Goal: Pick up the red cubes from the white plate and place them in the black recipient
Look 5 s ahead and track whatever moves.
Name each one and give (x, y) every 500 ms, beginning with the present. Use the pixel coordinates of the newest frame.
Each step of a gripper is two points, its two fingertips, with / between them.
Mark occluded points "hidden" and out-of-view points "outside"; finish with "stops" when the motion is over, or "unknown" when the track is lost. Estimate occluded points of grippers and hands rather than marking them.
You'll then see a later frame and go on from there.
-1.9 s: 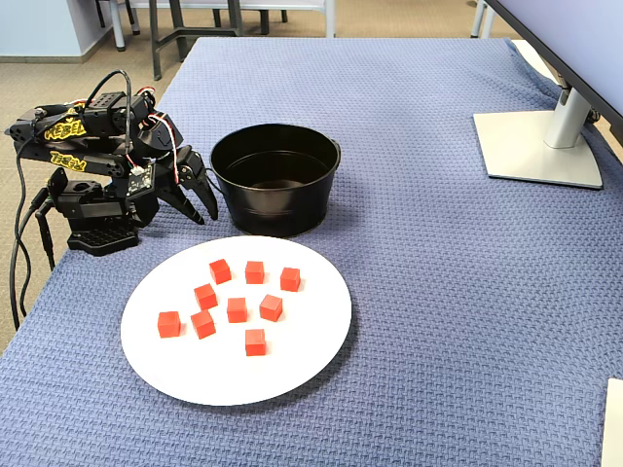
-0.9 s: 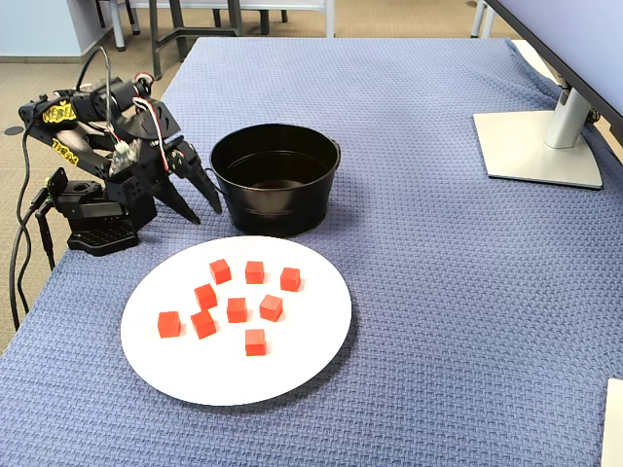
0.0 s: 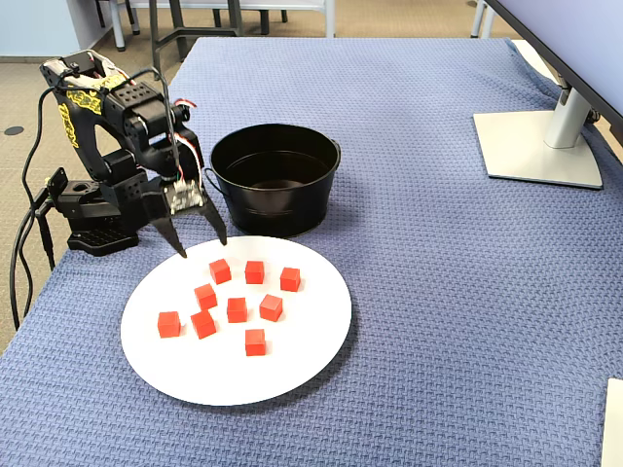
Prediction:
red cube: (220, 271) (220, 271) (219, 270) (218, 270) (217, 269) (236, 185) (257, 183) (250, 183) hidden hidden hidden
gripper: (191, 261)/(214, 254) (200, 278)/(221, 271) (209, 274)/(227, 268) (212, 282)/(225, 277) (214, 280)/(217, 279) (235, 175)/(238, 173) (247, 150)/(276, 133) (237, 248)/(259, 244) (236, 273)/(255, 272) (238, 282)/(255, 282) (248, 280)/(264, 278)

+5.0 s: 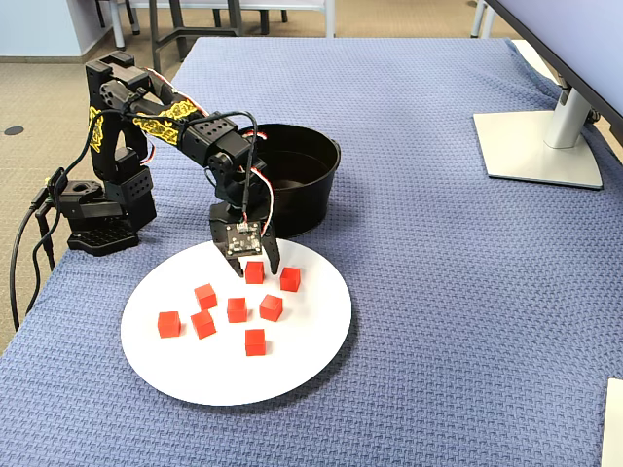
red cube: (254, 272) (249, 255) (258, 212) (280, 173) (282, 184) stops
gripper: (248, 280)/(264, 278) (246, 282)/(250, 282) (246, 231)/(250, 230) (281, 151)/(285, 149) (256, 203)/(286, 193) (215, 283)/(243, 270) (213, 293)/(237, 281) (197, 305)/(224, 294) (198, 310)/(222, 301) (199, 316)/(216, 310) (200, 312)/(213, 307)

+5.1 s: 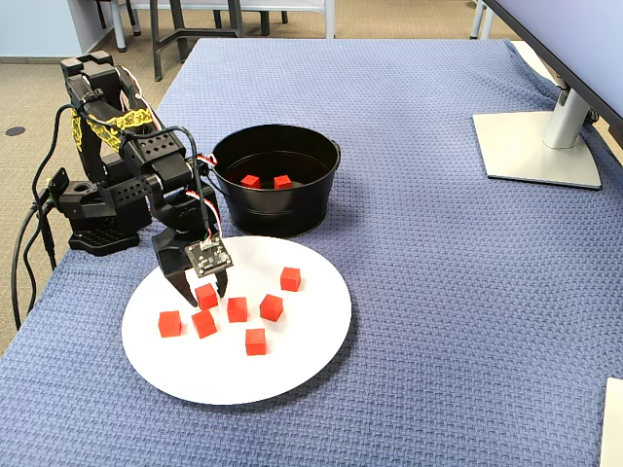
red cube: (205, 297) (243, 231) (280, 165) (276, 168) (262, 188) stops
red cube: (169, 324) (169, 324) (169, 324) (169, 324) (169, 324) (169, 324) (169, 324) (168, 324) (166, 323) (163, 323) (167, 311)
gripper: (200, 310)/(210, 306) (220, 288)/(224, 287) (286, 183)/(290, 182) (264, 145)/(290, 129) (244, 223)/(270, 215) (177, 275)/(198, 271) (163, 303)/(186, 302) (159, 313)/(187, 309) (154, 324)/(180, 320) (155, 332)/(174, 331) (155, 332)/(159, 332)

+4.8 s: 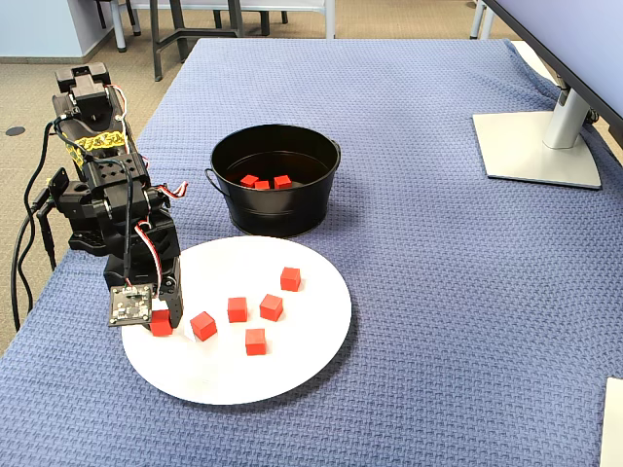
red cube: (161, 323) (177, 294) (246, 190) hidden hidden hidden hidden hidden hidden hidden hidden
red cube: (203, 326) (203, 326) (203, 326) (203, 326) (203, 326) (203, 326) (203, 326) (203, 326) (204, 326) (199, 332) (214, 285)
gripper: (155, 332)/(159, 332) (173, 304)/(177, 304) (246, 200)/(249, 199) (242, 141)/(260, 128) (227, 202)/(255, 190) (195, 276)/(223, 262) (190, 308)/(215, 294) (179, 330)/(203, 317) (184, 341)/(203, 331) (187, 344)/(191, 342) (210, 305)/(214, 303)

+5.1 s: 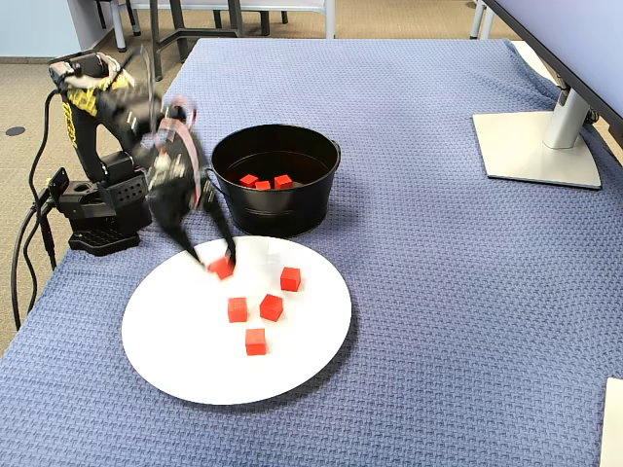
red cube: (221, 268) (256, 162) (268, 182) stops
red cube: (237, 309) (237, 309) (237, 309) (237, 309) (237, 309) (237, 309) (237, 309) (233, 311) (227, 314) (263, 185) hidden
gripper: (216, 280)/(220, 278) (253, 172)/(255, 170) (255, 178)/(287, 160) (230, 270)/(253, 270) (231, 292)/(251, 294) (218, 296)/(238, 296) (221, 307)/(236, 307) (219, 315)/(233, 315) (222, 316)/(225, 316) (253, 195)/(256, 194) (270, 143)/(296, 127)

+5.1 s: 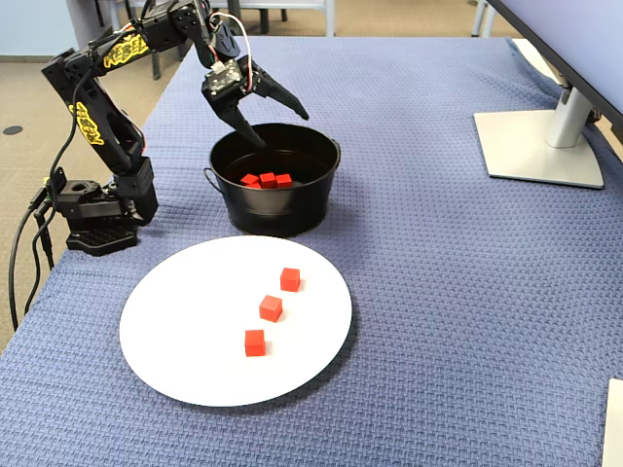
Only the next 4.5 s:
red cube: (290, 279) (290, 279) (290, 279) (290, 279) (289, 279) (287, 279) (283, 277) (279, 275) (286, 211) (292, 147)
gripper: (271, 150)/(301, 134) (248, 271)/(278, 271) (269, 289)/(287, 289) (270, 287)/(291, 287) (271, 293)/(291, 292) (272, 290)/(290, 290) (271, 286)/(284, 286) (274, 287)/(278, 287) (272, 262)/(275, 262) (293, 160)/(296, 159)

